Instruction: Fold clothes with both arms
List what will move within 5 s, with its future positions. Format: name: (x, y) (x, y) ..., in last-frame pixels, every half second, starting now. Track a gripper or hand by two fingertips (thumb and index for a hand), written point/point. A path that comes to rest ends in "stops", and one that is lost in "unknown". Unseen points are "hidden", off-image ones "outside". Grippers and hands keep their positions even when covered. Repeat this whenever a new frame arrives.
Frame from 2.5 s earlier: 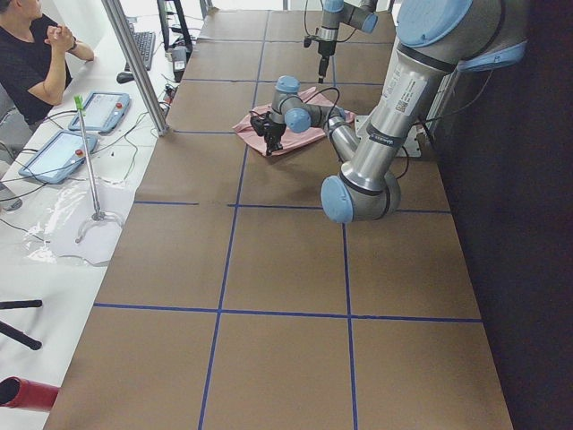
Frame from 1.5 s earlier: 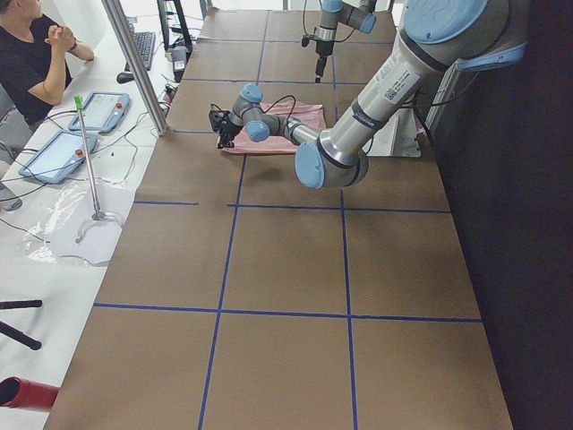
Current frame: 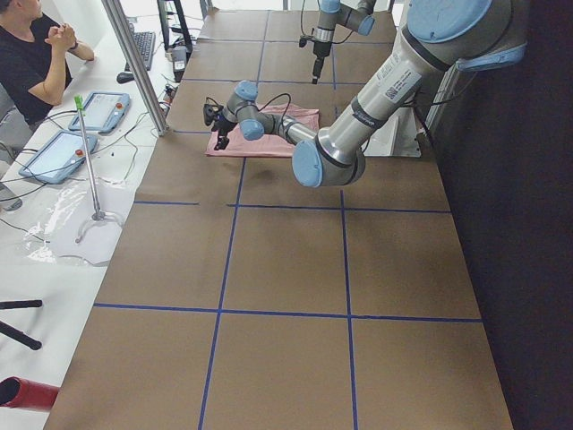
hand on the right: (56, 27)/(46, 39) (56, 27)/(46, 39) (56, 27)/(46, 39) (56, 27)/(46, 39) (55, 26)/(45, 36) (54, 25)/(43, 32) (54, 23)/(41, 27) stops
robot's left gripper: (216, 150)/(214, 133) (264, 145)/(257, 128) (315, 150)/(303, 137) (333, 156)/(320, 145) (330, 158)/(318, 147) (328, 159)/(316, 149) (326, 158)/(318, 151) (321, 152)/(321, 152) (320, 145)/(320, 145) (320, 144)/(320, 144) (319, 140)/(318, 140)
robot's right gripper: (315, 85)/(318, 79) (313, 84)/(316, 78) (311, 83)/(314, 77) (310, 83)/(313, 77) (310, 82)/(313, 77) (309, 82)/(313, 77) (309, 81)/(312, 76) (308, 81)/(311, 75) (305, 87)/(310, 81) (302, 105)/(310, 97) (305, 114)/(314, 105)

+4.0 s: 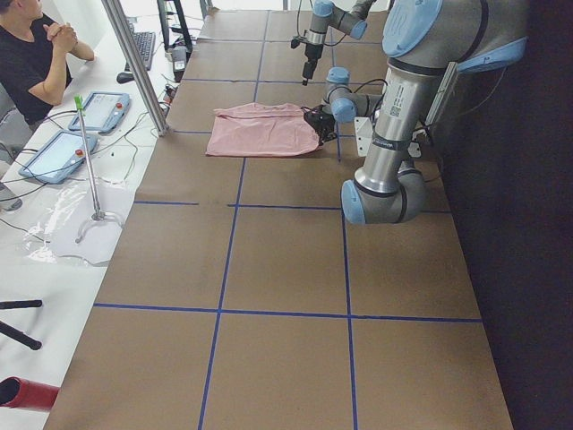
pink cloth garment: (264, 131) (264, 131) (264, 131) (264, 131) (264, 131) (265, 130) (265, 130) (272, 130) (280, 130) (281, 131) (276, 132)
robot's left gripper: (320, 145)/(320, 145) (320, 144)/(320, 144) (319, 140)/(318, 140) (318, 139)/(318, 139) (318, 139)/(318, 139) (318, 139)/(318, 139) (319, 139)/(318, 139) (321, 137)/(321, 136) (336, 130)/(336, 130) (341, 130)/(341, 129) (315, 132)/(314, 132)
robot's right gripper: (305, 86)/(310, 80) (302, 104)/(310, 96) (305, 114)/(314, 105) (306, 117)/(315, 107) (306, 117)/(315, 108) (309, 115)/(311, 114) (309, 115)/(310, 115) (310, 111)/(310, 111) (318, 105)/(318, 104) (322, 105)/(323, 105) (302, 103)/(302, 103)

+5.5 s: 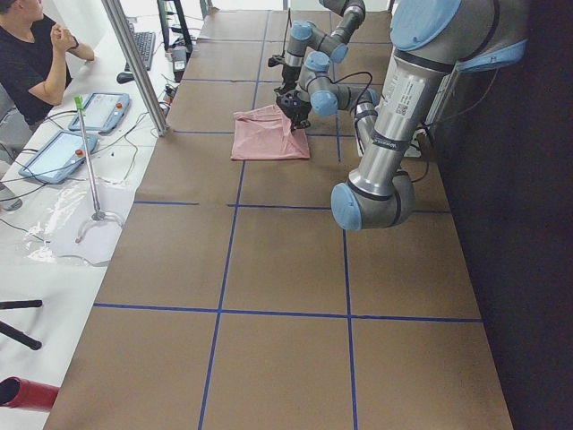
pink cloth garment: (270, 133) (264, 133) (258, 133) (256, 132) stops
hand on the left: (57, 25)/(67, 30) (57, 25)/(67, 30) (57, 25)/(67, 30) (56, 25)/(61, 27) (54, 26)/(53, 25) (51, 26)/(45, 22) (54, 27)/(49, 22) (59, 29)/(56, 22) (59, 30)/(59, 23) stops
hand on the right: (56, 26)/(51, 34) (56, 26)/(51, 34) (56, 26)/(51, 34) (55, 25)/(48, 31) (53, 23)/(44, 28) (51, 21)/(40, 24) (54, 21)/(45, 26) (59, 21)/(52, 30) stops
robot's left gripper: (293, 131)/(293, 131) (265, 139)/(265, 139) (247, 143)/(247, 142) (223, 160)/(217, 150) (224, 163)/(216, 145) (208, 170)/(205, 149) (191, 196)/(198, 175) (197, 249)/(216, 227) (223, 295)/(244, 271) (233, 311)/(252, 285) (236, 306)/(254, 279)
robot's right gripper: (284, 106)/(285, 106) (265, 109)/(266, 109) (252, 109)/(252, 109) (225, 104)/(232, 101) (213, 92)/(226, 87) (216, 59)/(225, 52) (248, 25)/(250, 15) (276, 6)/outside (281, 6)/outside (284, 9)/(284, 2) (285, 13)/(284, 6)

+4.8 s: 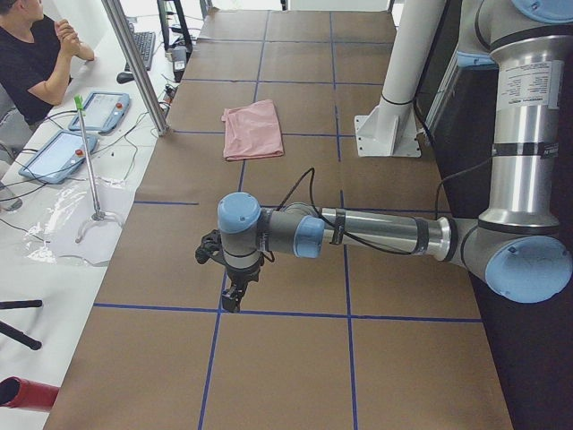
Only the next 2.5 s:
hand on the left: (59, 31)/(62, 23) (58, 32)/(60, 24) (58, 32)/(59, 25) (57, 34)/(57, 27) (55, 41)/(51, 37) (53, 47)/(45, 46)
robot's left gripper: (236, 308)/(254, 281) (235, 305)/(253, 278) (234, 304)/(252, 277) (237, 303)/(250, 274) stops

